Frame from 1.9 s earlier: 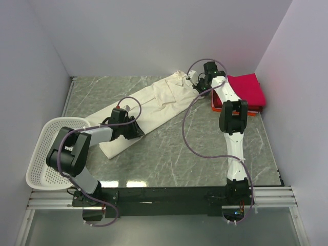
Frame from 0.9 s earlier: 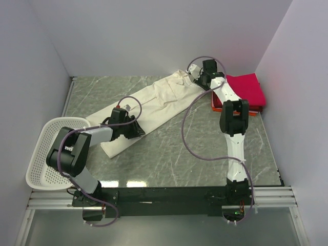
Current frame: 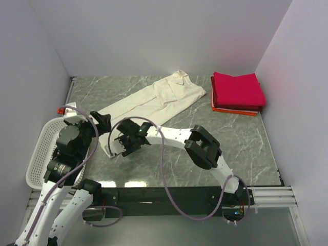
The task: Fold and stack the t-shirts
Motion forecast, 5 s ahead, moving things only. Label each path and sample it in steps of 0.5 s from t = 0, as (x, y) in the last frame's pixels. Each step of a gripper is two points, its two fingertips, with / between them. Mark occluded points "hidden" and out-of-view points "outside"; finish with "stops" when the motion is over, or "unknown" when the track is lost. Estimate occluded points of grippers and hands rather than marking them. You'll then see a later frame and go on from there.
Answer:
cream t-shirt: (145, 112) (145, 112) (153, 128) (161, 134) (160, 134) (156, 135) (151, 136) stops
robot's left gripper: (93, 118)/(109, 114) (90, 122)/(106, 118) (114, 115)/(129, 112) (147, 101)/(155, 98) (150, 100)/(153, 100) (133, 107)/(133, 107) (127, 95)/(132, 92) (136, 100)/(136, 100) (131, 100)/(132, 100) (112, 80)/(121, 80) (114, 106)/(127, 108)
robot's right gripper: (131, 148)/(127, 141) (125, 146)/(124, 145) (167, 169)/(167, 169) (194, 158)/(192, 147) (205, 133)/(210, 126) (202, 125)/(207, 120) (175, 110)/(180, 107) (161, 102)/(162, 102) (161, 107)/(162, 107) (173, 130)/(174, 126) (174, 152)/(175, 143)

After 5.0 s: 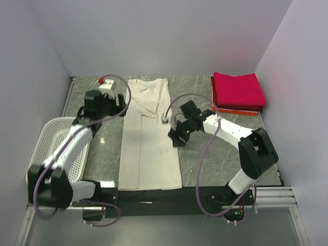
cream t-shirt: (149, 137) (149, 137) (149, 137) (153, 135) (156, 133) stops
robot's left gripper: (115, 105)/(127, 106) (115, 109)/(128, 109) (114, 113)/(127, 113) (120, 117)/(132, 117) (139, 100)/(149, 100) (134, 103)/(143, 102) (113, 104)/(126, 104) (109, 110)/(123, 110) stops
robot's right gripper: (174, 147)/(176, 138) (171, 114)/(177, 114) (167, 104)/(172, 106) (171, 105)/(171, 105) (180, 101)/(182, 101) (174, 96)/(177, 97) (166, 98)/(169, 100) (166, 98)/(169, 99) (166, 99)/(169, 101) (166, 100)/(166, 100) (163, 101)/(163, 101)

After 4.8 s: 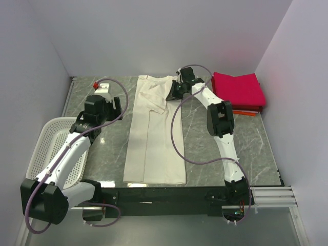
robot's right gripper: (166, 100)/(166, 100) (144, 114)/(144, 114) (160, 100)/(163, 100) (164, 102)/(167, 103) (165, 105)/(168, 106) (166, 104)/(169, 105) (165, 100)/(169, 102) (167, 101)/(170, 103) (166, 102)/(169, 104) (165, 103)/(168, 105) (165, 105)/(166, 106)

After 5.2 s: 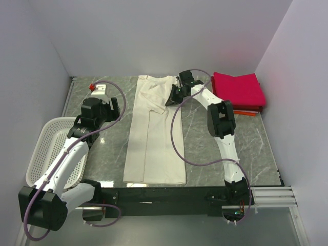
robot's left gripper: (106, 109)/(120, 109) (106, 109)/(120, 109) (106, 109)/(120, 109) (105, 109)/(119, 109) (106, 109)/(119, 109) (106, 110)/(120, 110) (112, 110)/(126, 112) (141, 138)/(145, 155) (142, 165)/(139, 181) (138, 174)/(135, 185) (136, 177)/(136, 177)
robot's right gripper: (166, 105)/(166, 105) (164, 104)/(164, 104) (158, 104)/(158, 104) (152, 115)/(153, 115) (155, 102)/(155, 102) (154, 112)/(154, 112) (157, 116)/(158, 116) (175, 156)/(173, 140) (177, 183)/(170, 169) (177, 182)/(172, 169) (177, 185)/(171, 172)

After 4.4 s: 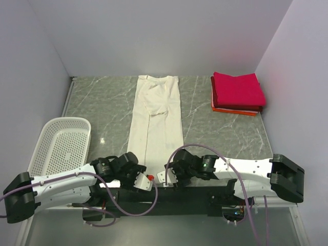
cream t-shirt: (156, 133) (156, 133) (156, 133) (157, 132) (158, 126) (158, 119) (158, 113) (158, 111) stops
robot's left gripper: (139, 173)/(135, 185) (136, 177)/(136, 177) (136, 176)/(136, 176) (136, 176)/(136, 176) (141, 168)/(141, 168) (142, 130)/(142, 130) (145, 111)/(145, 111) (142, 107)/(142, 107) (135, 87)/(142, 99) (142, 121)/(143, 136) (139, 129)/(140, 141)
robot's right gripper: (177, 182)/(172, 169) (177, 185)/(171, 172) (179, 187)/(174, 176) (175, 185)/(175, 185) (177, 159)/(177, 159) (178, 126)/(178, 126) (176, 110)/(176, 110) (174, 103)/(174, 103) (174, 99)/(181, 91) (179, 141)/(178, 129) (178, 143)/(178, 132)

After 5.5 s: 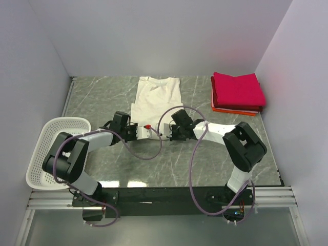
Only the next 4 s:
cream t-shirt: (158, 111) (167, 128) (168, 118) (169, 112) (170, 108) stops
robot's left gripper: (138, 134)/(138, 134) (144, 149)/(144, 149) (147, 116)/(147, 116) (153, 100)/(153, 100) (148, 83)/(155, 96) (148, 76)/(157, 81) (150, 108)/(157, 108) (150, 108)/(157, 108) (146, 112)/(156, 112)
robot's right gripper: (177, 136)/(177, 136) (185, 158)/(185, 158) (189, 122)/(189, 122) (191, 103)/(191, 103) (188, 97)/(195, 90) (191, 103)/(201, 102) (188, 105)/(197, 108) (183, 106)/(189, 108) (187, 103)/(187, 103)

